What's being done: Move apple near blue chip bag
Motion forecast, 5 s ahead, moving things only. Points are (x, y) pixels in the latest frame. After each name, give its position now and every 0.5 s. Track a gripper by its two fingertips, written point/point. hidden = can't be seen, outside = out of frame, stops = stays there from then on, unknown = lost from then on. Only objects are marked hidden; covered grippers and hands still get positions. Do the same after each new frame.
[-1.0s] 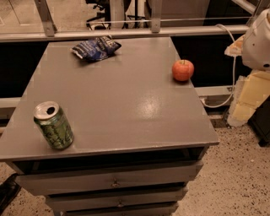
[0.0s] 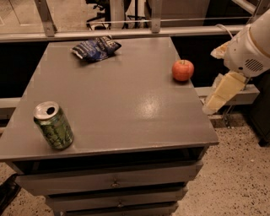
red apple: (183, 70) (183, 70) (183, 70) (183, 70) (183, 70) (184, 67) (185, 63) (181, 60) (167, 57) (139, 51) (121, 49)
robot gripper: (208, 111)/(213, 54) (190, 92)/(203, 46) (181, 84)/(196, 49) (178, 82)/(191, 57) (175, 81)/(185, 65) (177, 75)/(183, 61) (178, 70)/(183, 58) (174, 67)/(179, 54) (161, 64)/(166, 51) (133, 58)/(138, 45) (115, 57)/(120, 44)

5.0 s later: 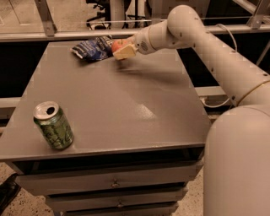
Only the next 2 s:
red apple: (121, 49) (113, 50) (109, 51) stops
robot gripper: (115, 57)/(120, 44) (107, 58)/(112, 45) (103, 58)/(108, 46) (104, 61)/(110, 45) (107, 64)/(116, 42)

